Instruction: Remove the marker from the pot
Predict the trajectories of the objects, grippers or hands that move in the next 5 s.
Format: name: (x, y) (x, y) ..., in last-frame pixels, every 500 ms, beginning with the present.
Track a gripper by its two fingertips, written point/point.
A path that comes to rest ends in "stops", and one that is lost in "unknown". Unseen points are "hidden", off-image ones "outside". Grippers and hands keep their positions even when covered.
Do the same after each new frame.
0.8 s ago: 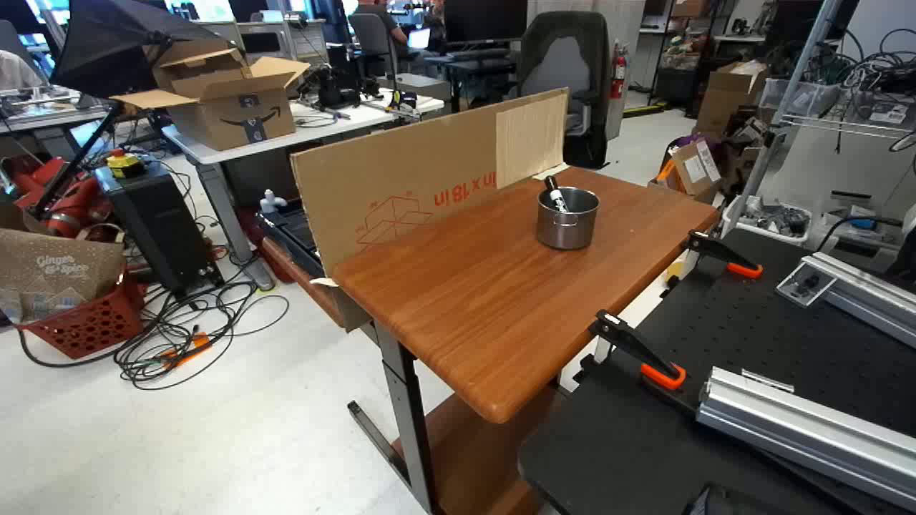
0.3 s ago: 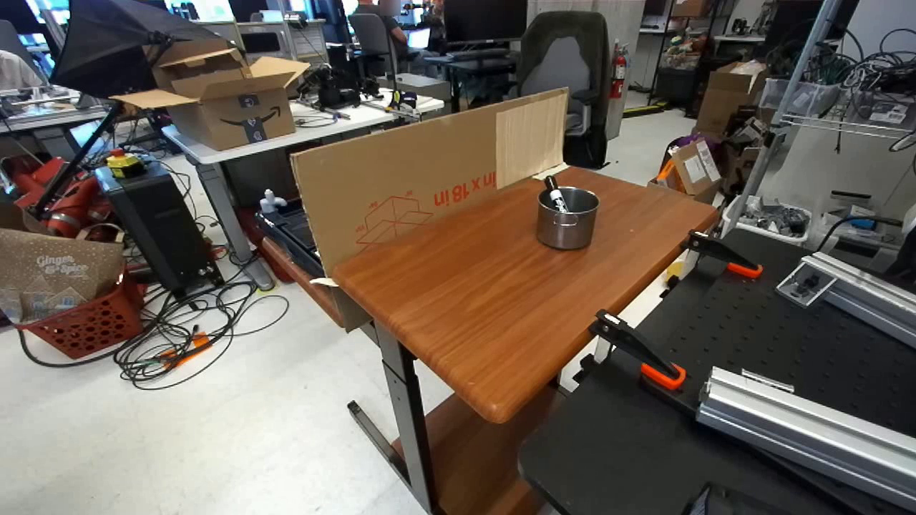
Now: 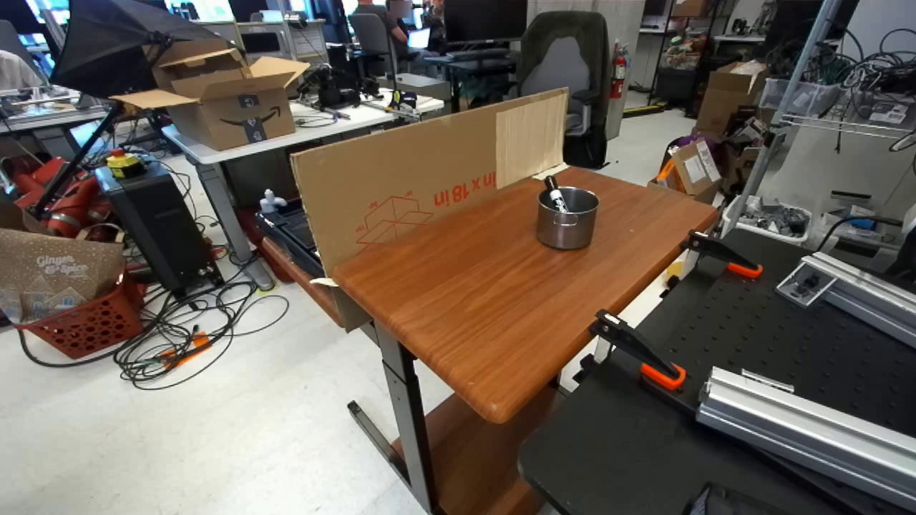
black and white marker: (563, 207) (563, 207) (563, 207) (563, 207) (563, 207) (563, 207) (561, 207) (558, 207) (558, 201) (554, 181) (547, 160)
gripper: outside outside (668, 54)/(622, 70) (624, 113)/(577, 127) (603, 148)/(557, 161) (585, 167)/(539, 180) (564, 186)/(535, 195) (548, 188)/(538, 191) (547, 187)/(538, 190) (546, 155)/(536, 157) (535, 134)/(524, 137)

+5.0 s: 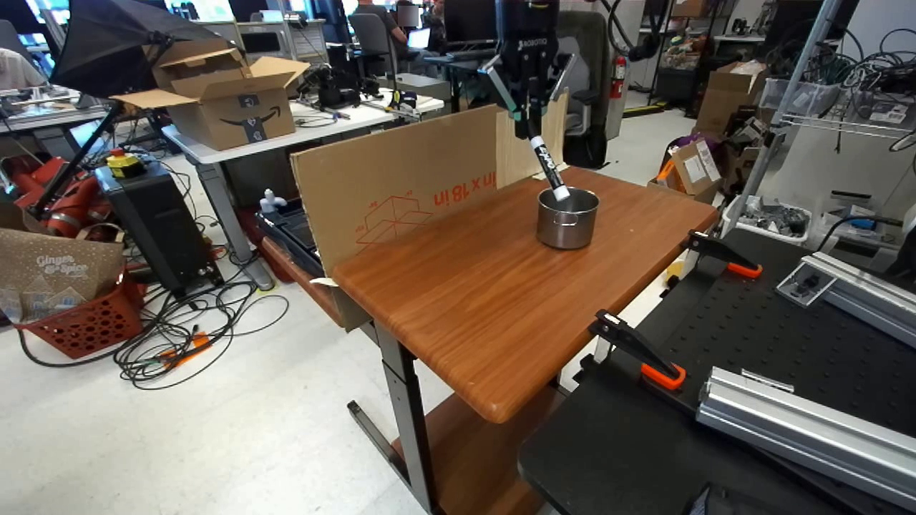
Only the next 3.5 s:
black and white marker: (547, 160) (531, 210) (501, 250) (489, 264) (488, 265) (496, 261) (506, 257) (511, 255)
gripper: (535, 134)/(524, 137) (516, 183)/(506, 187) (486, 224)/(475, 228) (472, 244)/(463, 249) (471, 246)/(454, 255) (480, 235)/(439, 257) (479, 222)/(431, 245) (483, 191)/(432, 213)

